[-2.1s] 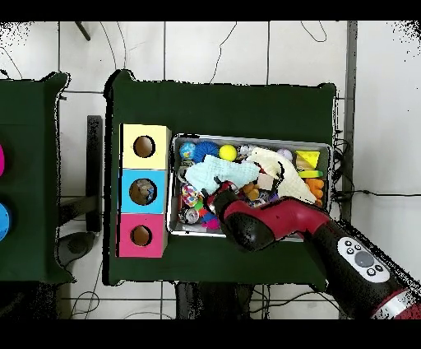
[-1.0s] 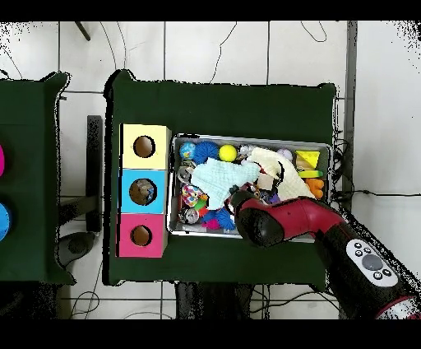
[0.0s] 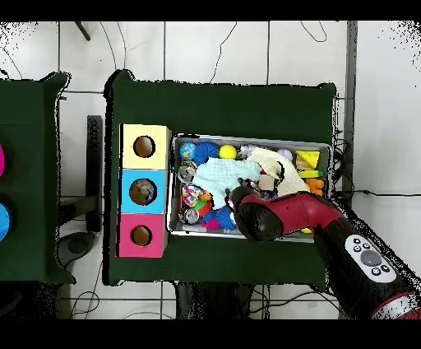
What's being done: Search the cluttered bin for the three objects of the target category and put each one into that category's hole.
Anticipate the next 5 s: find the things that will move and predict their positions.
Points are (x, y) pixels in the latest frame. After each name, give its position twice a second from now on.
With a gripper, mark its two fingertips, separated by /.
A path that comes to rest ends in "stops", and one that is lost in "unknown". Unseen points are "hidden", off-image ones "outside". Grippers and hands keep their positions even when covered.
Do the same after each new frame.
light blue cloth: (224, 178) (225, 178) (226, 178) (226, 178) (232, 176) (237, 178) (237, 178) (237, 178) (237, 178) (236, 178) (232, 176)
gripper: (231, 188)/(240, 180) (230, 187)/(239, 178) (235, 182)/(235, 182) (236, 182)/(236, 182) (251, 175)/(251, 175) (272, 171)/(272, 171) (271, 172)/(271, 172) (255, 178)/(255, 178) (238, 188)/(248, 180) (239, 191)/(249, 182) (234, 191)/(243, 182)

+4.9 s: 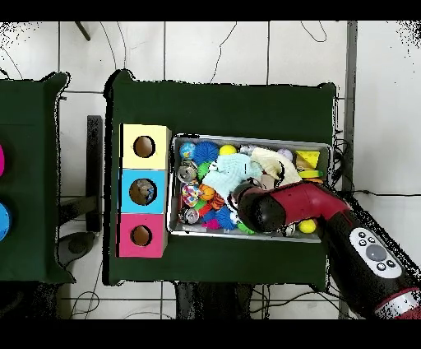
light blue cloth: (233, 176) (231, 175) (235, 176) (255, 176) (280, 181) (284, 182) (286, 183) (287, 183) (287, 183) (287, 185) (289, 202)
gripper: (234, 191)/(243, 182) (238, 185)/(238, 185) (242, 184)/(242, 184) (276, 182)/(276, 182) (303, 189)/(303, 189) (300, 190)/(300, 190) (304, 195)/(304, 195) (307, 195)/(307, 195) (307, 194)/(307, 194) (307, 194)/(307, 194) (301, 213)/(301, 213)

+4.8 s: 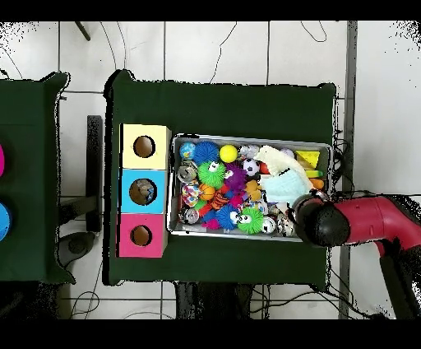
light blue cloth: (287, 188) (292, 224) (283, 222) (274, 219) (265, 216) (252, 207) (237, 196) (231, 191) (227, 192) (223, 194) (224, 199)
pink bowl: (1, 159) (1, 159) (1, 159) (1, 159) (1, 159) (1, 161) (1, 164) (3, 171) stops
gripper: (303, 202)/(303, 202) (298, 228)/(298, 228) (292, 224)/(292, 224) (280, 222)/(280, 222) (272, 220)/(272, 220) (258, 213)/(258, 213) (243, 197)/(243, 197) (237, 194)/(237, 194) (234, 193)/(234, 193) (228, 195)/(228, 195) (229, 200)/(229, 200)

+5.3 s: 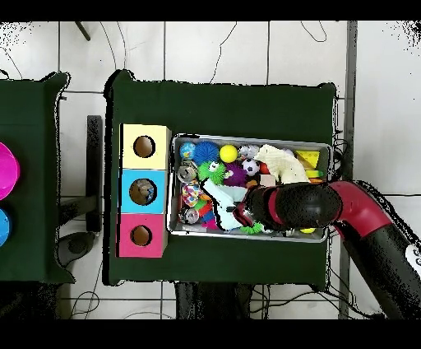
light blue cloth: (226, 203) (234, 205) (234, 199) (231, 200) (227, 205) stops
pink bowl: (3, 171) (3, 171) (3, 171) (3, 171) (3, 171) (3, 171) (3, 171) (3, 171) (4, 170) (5, 169) (1, 153)
gripper: (232, 205)/(232, 205) (238, 207)/(238, 207) (237, 199)/(237, 199) (234, 197)/(234, 197) (225, 203)/(233, 194) (228, 203)/(237, 193) (249, 185)/(258, 174) (260, 163)/(270, 153) (257, 159)/(264, 149) (286, 162)/(293, 152) (339, 176)/(346, 166)

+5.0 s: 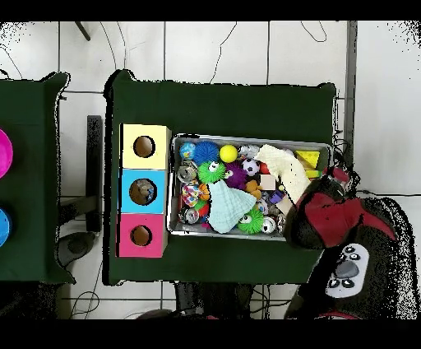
gripper: (339, 176)/(346, 166) (366, 209)/(377, 201) (349, 224)/(362, 218) (326, 208)/(338, 202) (309, 195)/(321, 187) (300, 198)/(311, 191) (287, 198)/(297, 190) (285, 188)/(285, 187) (282, 185)/(282, 185) (286, 187)/(286, 187) (294, 186)/(294, 186)

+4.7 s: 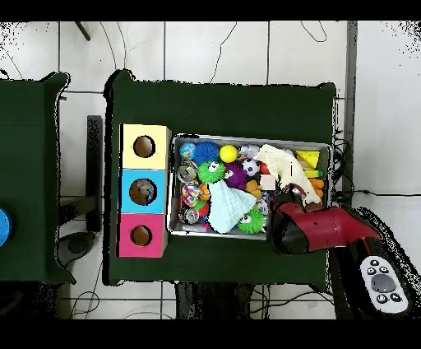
gripper: (289, 187)/(289, 187) (297, 187)/(297, 187) (298, 186)/(298, 186) (292, 192)/(300, 184) (291, 197)/(299, 188) (292, 196)/(300, 187) (295, 192)/(302, 184) (296, 188)/(299, 184) (297, 185)/(297, 185) (299, 184)/(299, 184) (294, 194)/(294, 194)

